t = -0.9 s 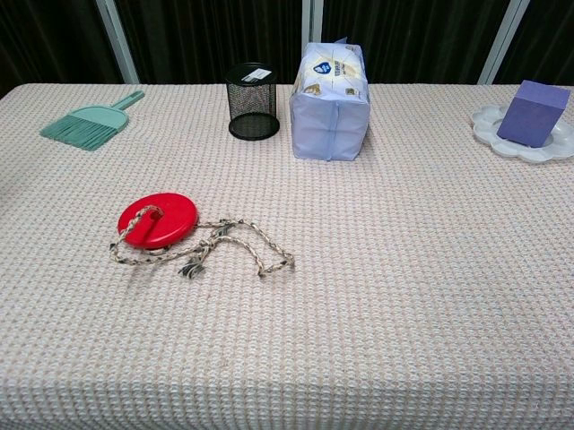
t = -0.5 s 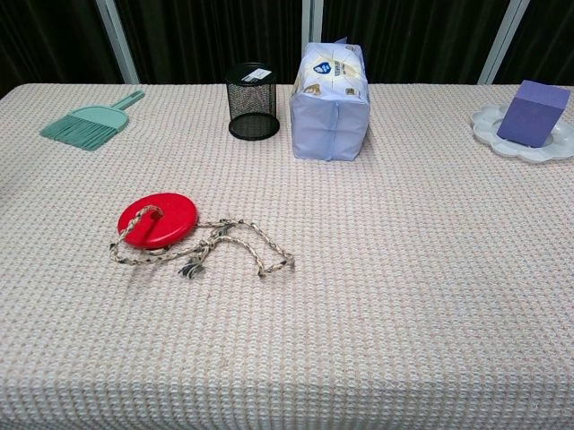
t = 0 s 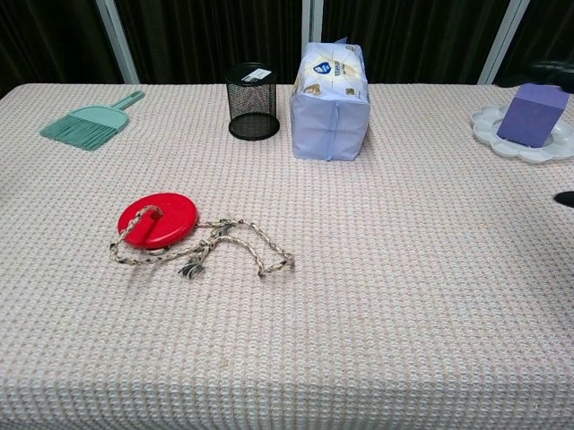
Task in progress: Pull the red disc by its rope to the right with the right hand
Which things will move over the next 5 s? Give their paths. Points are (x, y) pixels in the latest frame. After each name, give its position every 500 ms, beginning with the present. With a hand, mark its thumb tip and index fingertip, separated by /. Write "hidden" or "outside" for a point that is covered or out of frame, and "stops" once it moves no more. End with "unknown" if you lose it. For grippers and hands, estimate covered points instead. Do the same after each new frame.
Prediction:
red disc: (158, 220) (158, 220) (158, 220) (158, 220) (158, 220) (158, 220) (158, 220) (158, 220) (160, 220) (171, 219) (239, 214)
braided rope: (203, 244) (203, 244) (203, 244) (203, 244) (203, 244) (203, 244) (203, 244) (204, 242) (217, 233) (278, 207) (375, 189)
right robot hand: (555, 198)/(496, 83) (345, 214)/(269, 115) (301, 247)/(224, 166) (302, 271)/(225, 201) (291, 277)/(225, 221) (288, 272)/(254, 245) (285, 266)/(275, 259) (284, 255)/(281, 248) (305, 226)/(302, 219) (382, 182)/(379, 174) (429, 155)/(425, 148)

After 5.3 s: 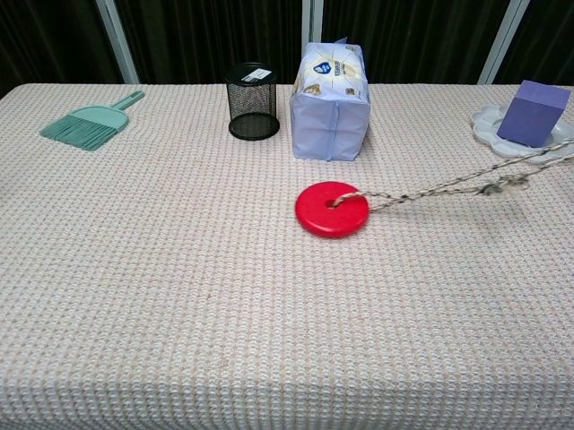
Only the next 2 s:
red disc: (332, 209) (439, 206) (475, 206) stops
braided rope: (466, 185) (515, 194) (529, 195) (518, 196) (503, 199)
robot's right hand: outside outside outside (507, 48) (459, 119)

